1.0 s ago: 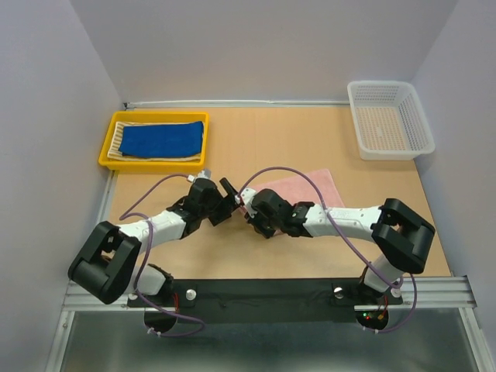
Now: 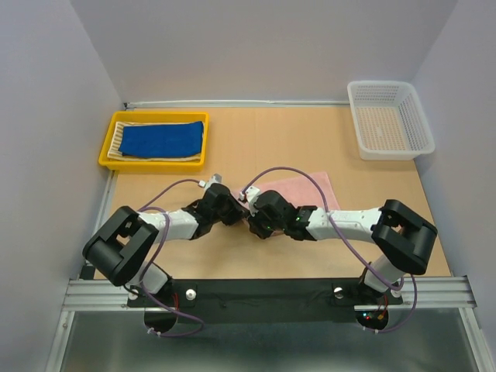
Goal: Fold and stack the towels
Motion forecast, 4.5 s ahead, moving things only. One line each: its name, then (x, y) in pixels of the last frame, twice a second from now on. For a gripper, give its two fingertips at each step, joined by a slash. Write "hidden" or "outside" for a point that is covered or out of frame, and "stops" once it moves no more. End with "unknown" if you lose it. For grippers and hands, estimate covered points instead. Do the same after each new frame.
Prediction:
pink towel: (289, 202) (268, 186) (229, 152) (199, 133) (180, 133) (164, 138) (155, 139) stops
robot's left gripper: (248, 212)/(248, 212) (237, 187)/(237, 186) (196, 127)/(197, 127) (159, 113)/(160, 113) (138, 116)/(139, 116) (128, 115)/(128, 115) (111, 126)/(132, 128) (130, 112)/(157, 109) (98, 167)/(132, 156) (103, 201)/(130, 188)
robot's right gripper: (249, 231)/(251, 228) (256, 222)/(276, 206) (274, 228)/(296, 214) (270, 235)/(290, 220) (264, 234)/(284, 218) (264, 236)/(284, 220) (266, 237)/(286, 221) (291, 193)/(318, 187) (388, 161)/(417, 177) (398, 182)/(427, 195)

